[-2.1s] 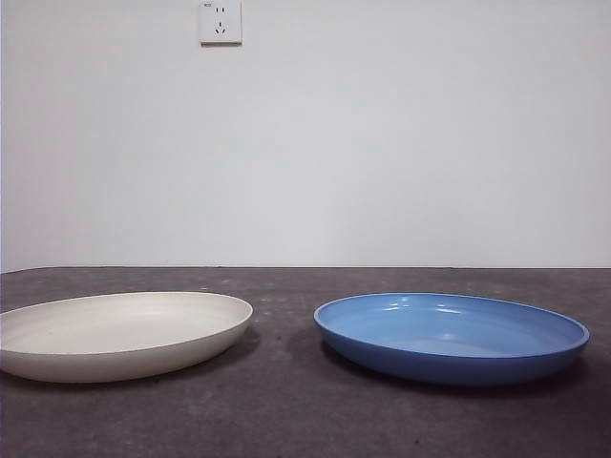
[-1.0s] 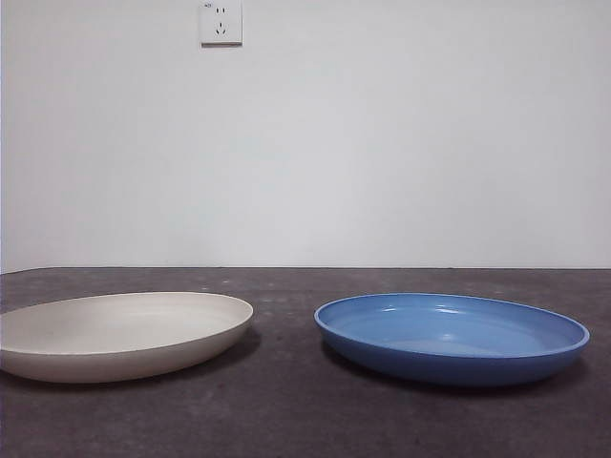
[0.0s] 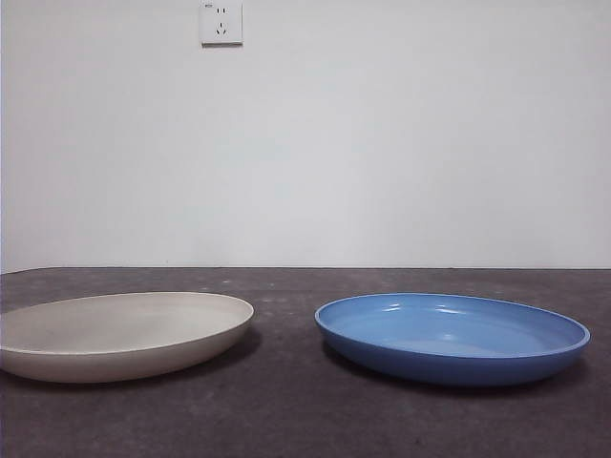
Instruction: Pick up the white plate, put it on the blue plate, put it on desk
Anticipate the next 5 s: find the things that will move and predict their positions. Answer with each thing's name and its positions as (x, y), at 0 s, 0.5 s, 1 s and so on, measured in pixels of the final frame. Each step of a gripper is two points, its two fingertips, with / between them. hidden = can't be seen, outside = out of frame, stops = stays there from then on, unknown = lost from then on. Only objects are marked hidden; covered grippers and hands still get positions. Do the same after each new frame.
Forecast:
white plate: (121, 336) (121, 336) (121, 336) (121, 336) (121, 336) (121, 336) (121, 336) (121, 336) (123, 334) (131, 319) (160, 281)
left gripper: outside outside outside outside (58, 118)/(0, 167) (77, 231)/(0, 275) (84, 271)/(0, 315) (98, 278)/(0, 326) (51, 318)/(2, 342) (33, 322)/(12, 325) (61, 271)/(39, 274)

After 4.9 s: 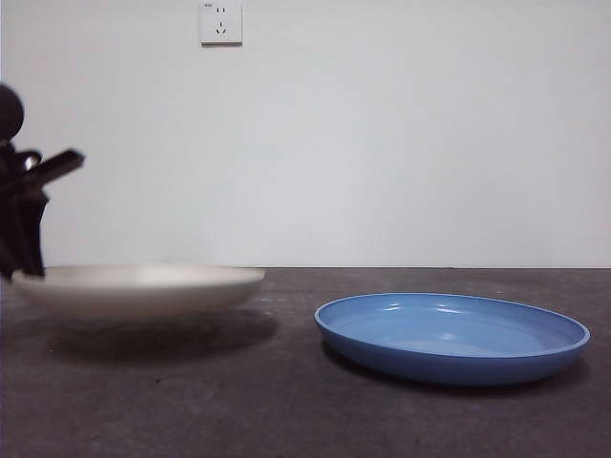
white plate: (137, 291) (246, 242) (379, 200) (447, 267) (465, 308) (458, 315) (440, 317) (442, 321) stops
left gripper: (40, 281)/(17, 284) (144, 229)/(125, 232) (261, 196)/(249, 204) (323, 249)/(312, 260) (342, 283)/(330, 293) (337, 291)/(324, 298) (373, 276)/(308, 292) (390, 215)/(310, 252) (366, 103)/(285, 153) outside outside

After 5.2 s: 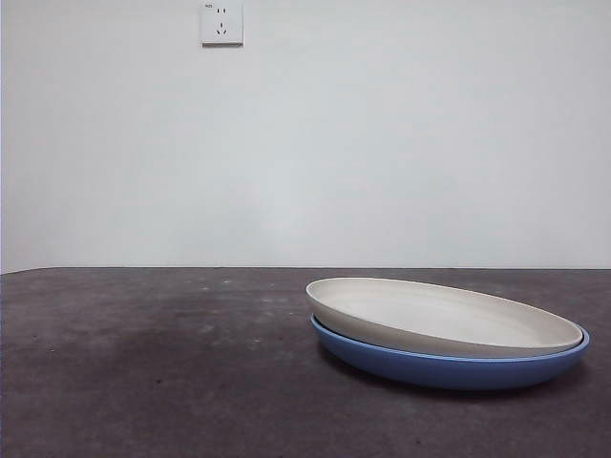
white plate: (443, 322) (443, 322) (443, 322) (443, 322) (443, 322) (443, 322) (443, 322) (436, 322) (431, 321) (384, 285) (325, 274)
blue plate: (449, 342) (449, 342) (449, 342) (449, 342) (449, 342) (449, 342) (449, 342) (442, 342) (437, 340) (390, 302) (331, 292)
right gripper: outside outside (545, 54)/(609, 98) (519, 155)/(605, 199) (492, 246)/(585, 292) (477, 289)/(564, 334) (485, 301)/(555, 335) (521, 330)/(541, 334) (526, 330)/(540, 331) (480, 288)/(495, 290) (426, 275)/(441, 277)

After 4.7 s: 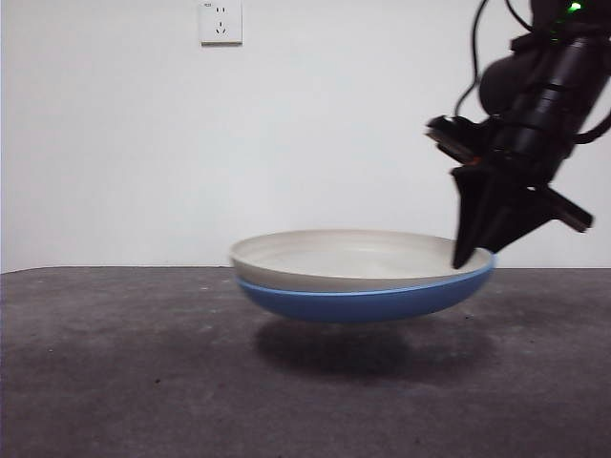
white plate: (361, 266) (295, 281) (296, 316) stops
blue plate: (366, 283) (302, 300) (301, 334) stops
right gripper: (456, 267)/(472, 269) (400, 283)/(414, 285) (400, 321)/(415, 322) (390, 314)/(430, 323) (384, 240)/(473, 291) (450, 50)/(552, 110) outside outside outside outside outside

